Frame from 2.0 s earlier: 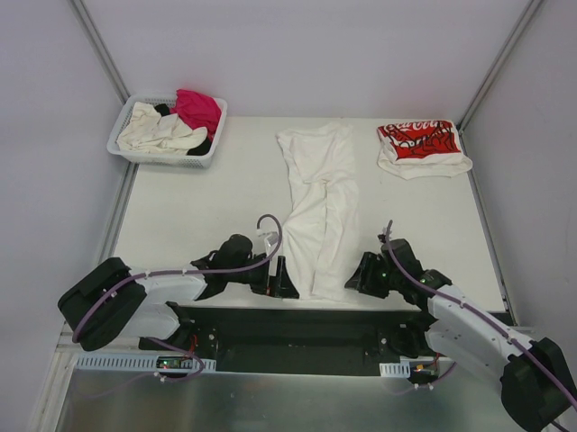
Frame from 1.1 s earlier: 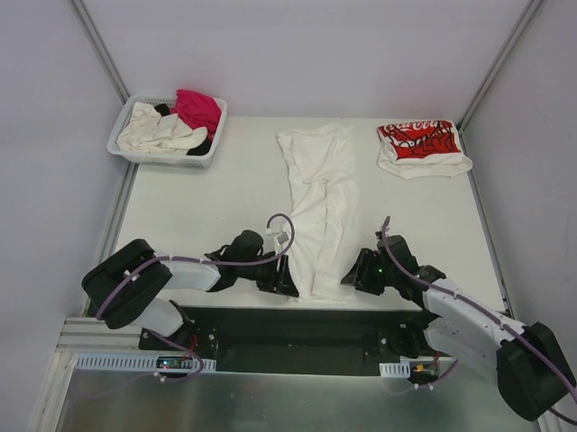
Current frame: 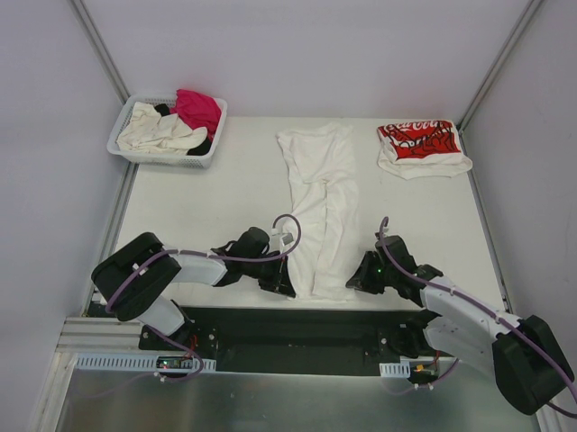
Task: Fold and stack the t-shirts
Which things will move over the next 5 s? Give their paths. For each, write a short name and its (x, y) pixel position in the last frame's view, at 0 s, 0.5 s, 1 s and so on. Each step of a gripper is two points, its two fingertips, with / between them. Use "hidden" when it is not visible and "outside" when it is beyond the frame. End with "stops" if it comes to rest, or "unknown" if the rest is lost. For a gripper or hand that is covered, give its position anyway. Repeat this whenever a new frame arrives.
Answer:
white t-shirt with robot arm print: (322, 209) (322, 211) (322, 212) (321, 213) (321, 206) (322, 192) (322, 185) (322, 185) (323, 183) stops
robot's left gripper: (295, 295)/(296, 295) (291, 292)/(291, 292) (289, 287)/(289, 287) (288, 284)/(288, 285) (293, 269)/(294, 269) (296, 250)/(297, 250) (292, 224)/(292, 225) (296, 210)/(296, 210) (298, 197)/(299, 198) (297, 187)/(297, 187) (287, 187)/(301, 186)
robot's right gripper: (348, 284)/(349, 285) (351, 287)/(351, 287) (353, 290)/(353, 290) (355, 291)/(355, 291) (357, 274)/(357, 274) (362, 236)/(362, 236) (363, 213)/(363, 213) (361, 203)/(361, 203) (358, 192)/(358, 192) (354, 184)/(354, 184) (349, 178)/(354, 181)

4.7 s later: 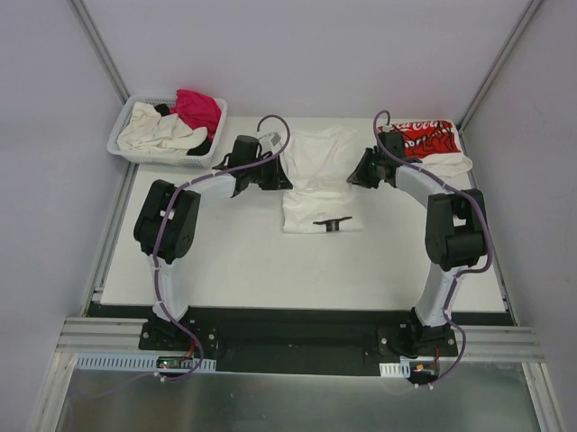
robot's left gripper: (293, 185)/(293, 185) (290, 180)/(306, 179) (292, 175)/(308, 175) (291, 175)/(307, 175) (289, 173)/(306, 172) (290, 172)/(306, 171) (290, 171)/(306, 171) (283, 148)/(299, 152) (303, 182)/(318, 188) (318, 210)/(333, 213) (319, 223)/(333, 224)
robot's right gripper: (350, 180)/(352, 181) (350, 177)/(354, 180) (340, 188)/(343, 190) (321, 191)/(323, 192) (316, 197)/(318, 198) (340, 169)/(342, 171) (348, 154)/(350, 156) (345, 171)/(347, 173) (323, 183)/(325, 185) (328, 176)/(330, 178) (337, 168)/(339, 171)

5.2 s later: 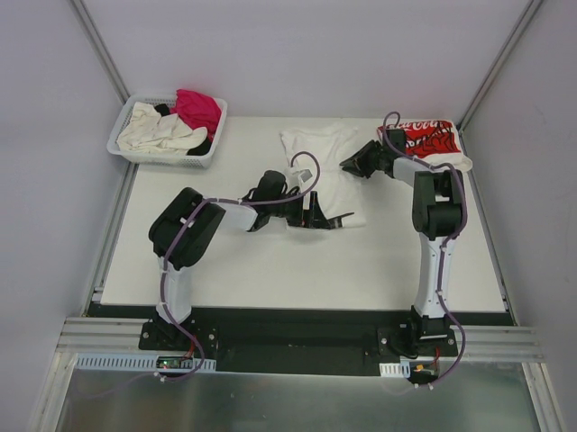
robot's left gripper: (317, 225)/(331, 226) (315, 226)/(329, 228) (312, 228)/(326, 232) (310, 230)/(324, 235) (306, 232)/(321, 236) (271, 191)/(288, 191) (271, 228)/(286, 228) (281, 223)/(293, 224) (285, 228)/(296, 229) stops
robot's right gripper: (343, 164)/(345, 168) (345, 160)/(347, 164) (307, 176)/(309, 180) (314, 183)/(316, 187) (336, 172)/(337, 177) (364, 168)/(366, 175) (367, 204)/(371, 214) (370, 214)/(377, 227) (363, 210)/(370, 222) (351, 213)/(357, 223) (358, 223)/(358, 223)

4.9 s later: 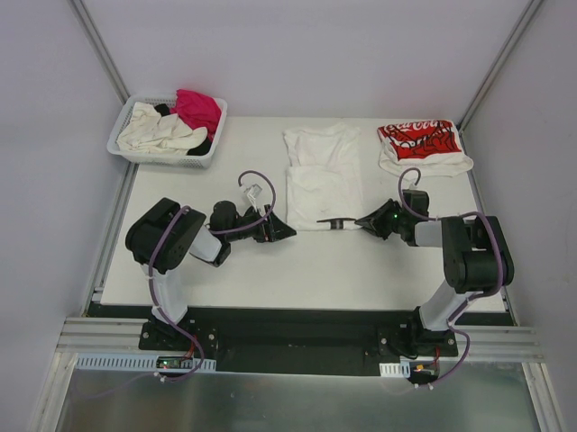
white t-shirt with robot arm print: (325, 178) (329, 185) (330, 187) (330, 191) (330, 192) (330, 192) (327, 192) (314, 199) (310, 210) (309, 210) (309, 205)
robot's left gripper: (286, 231)/(296, 231) (285, 233)/(296, 233) (293, 239)/(310, 238) (280, 236)/(298, 230) (285, 233)/(304, 226) (290, 234)/(298, 231) (289, 234)/(290, 234) (274, 237)/(274, 237) (268, 251)/(269, 250) (265, 244)/(265, 244) (264, 234)/(265, 234)
robot's right gripper: (357, 222)/(357, 222) (364, 229)/(364, 229) (362, 232)/(362, 232) (354, 239)/(354, 239) (351, 240)/(351, 240) (351, 240)/(351, 240) (351, 240)/(351, 240) (347, 245)/(347, 245) (336, 261)/(336, 261) (341, 257)/(341, 257) (345, 239)/(345, 239)

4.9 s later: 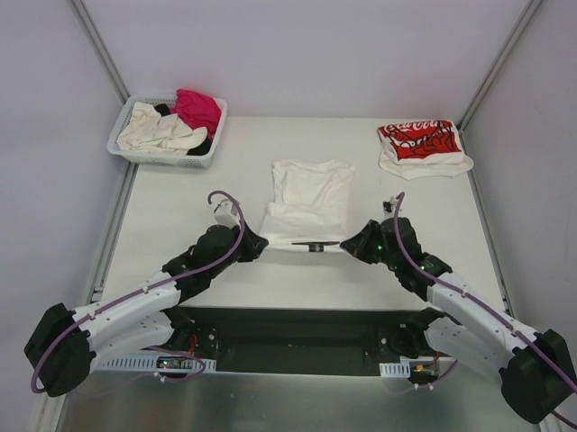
white t-shirt with robot arm print: (308, 207) (310, 199) (312, 194) (312, 191) (314, 187) (314, 185) (313, 183) stops
robot's left gripper: (264, 239)/(265, 239) (265, 224)/(266, 224) (269, 205)/(271, 205) (271, 184)/(273, 184) (274, 164)/(276, 164) (279, 159)/(280, 159) (279, 157)/(280, 156) (280, 156)/(281, 155) (267, 154)/(282, 148) (265, 144)/(281, 139) (292, 161)/(305, 158)
robot's right gripper: (344, 244)/(344, 244) (347, 226)/(347, 226) (353, 206)/(353, 206) (353, 187)/(353, 187) (355, 165)/(355, 165) (356, 159)/(356, 159) (351, 161)/(351, 161) (350, 161)/(350, 161) (364, 155)/(367, 158) (364, 155)/(364, 155) (322, 159)/(322, 159)

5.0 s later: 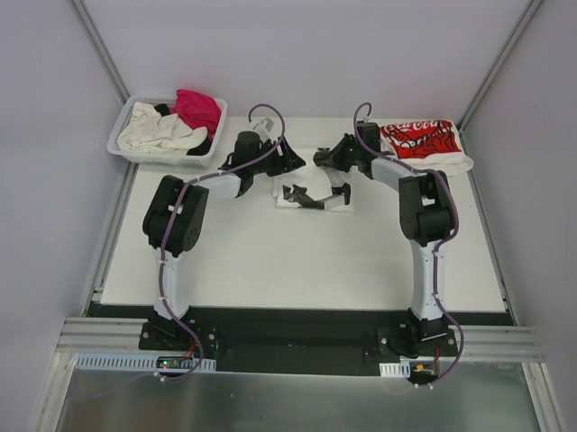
white t-shirt with robot arm print: (314, 179) (324, 174) (325, 174) (326, 179) (327, 185) (328, 188) stops
robot's left gripper: (293, 165)/(306, 162) (296, 170)/(307, 166) (297, 168)/(308, 164) (286, 164)/(296, 160) (280, 158)/(291, 155) (279, 159)/(290, 157) (278, 159)/(289, 157) (278, 159)/(289, 158) (279, 163)/(289, 162) stops
robot's right gripper: (323, 160)/(323, 160) (337, 160)/(337, 161) (333, 150)/(334, 153) (288, 179)/(290, 182) (290, 189)/(291, 194) (293, 193)/(294, 199) (295, 146)/(296, 152) (295, 163)/(296, 169) (315, 152)/(316, 159) (341, 159)/(343, 166) (342, 172)/(343, 179)

